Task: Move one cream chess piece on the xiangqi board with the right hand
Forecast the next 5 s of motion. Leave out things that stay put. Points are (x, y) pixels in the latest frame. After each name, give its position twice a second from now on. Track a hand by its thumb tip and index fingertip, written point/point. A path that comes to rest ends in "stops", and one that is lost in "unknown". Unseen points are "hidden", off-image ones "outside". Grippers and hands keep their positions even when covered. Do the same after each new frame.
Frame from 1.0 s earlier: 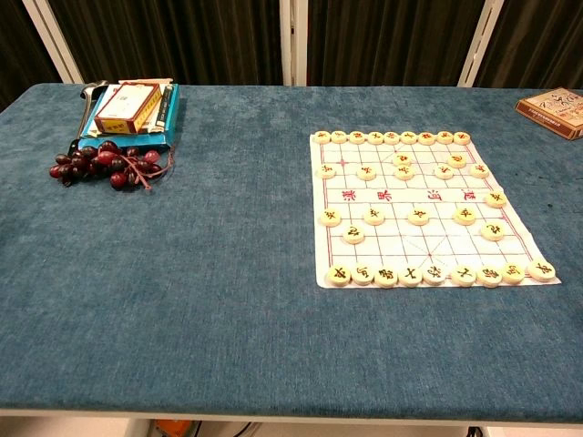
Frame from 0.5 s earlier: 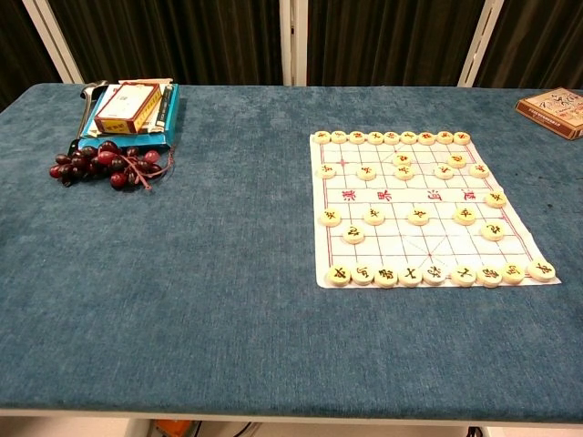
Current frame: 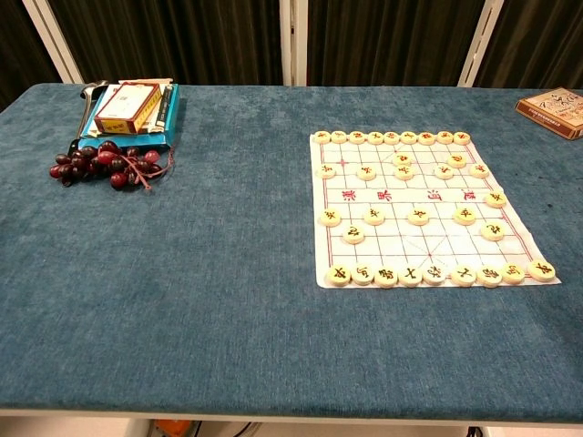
cream cannon chess piece: (493, 231) (493, 231) (493, 231) (493, 231) (493, 231) (493, 231) (493, 231) (493, 231) (493, 231) (491, 224) (465, 205)
right robot hand: outside (578, 202)/(537, 102) (535, 216)/(501, 130) (519, 236)/(485, 181) (510, 243)/(484, 203) (502, 240)/(485, 214) (504, 240)/(492, 220) (501, 241)/(488, 220) (498, 241)/(484, 220) (497, 234)/(486, 213) (471, 216)/(458, 195)

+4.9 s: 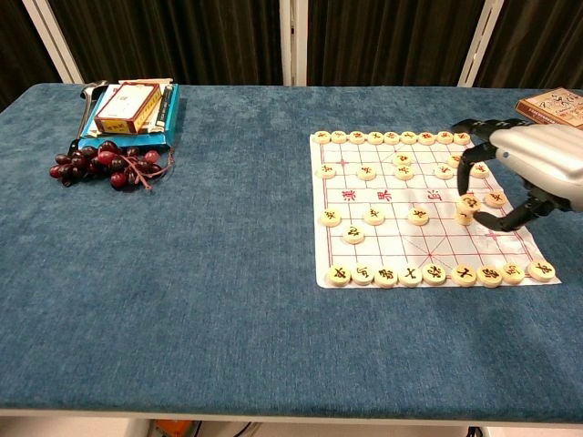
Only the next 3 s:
cream cannon chess piece: (468, 204) (443, 215) (424, 222) (422, 224) (419, 231) stops
right robot hand: (475, 215)/(462, 193) (450, 226)/(436, 205) (431, 232)/(417, 212) (430, 234)/(415, 215) (431, 236)/(414, 214) (491, 184)/(462, 137) outside

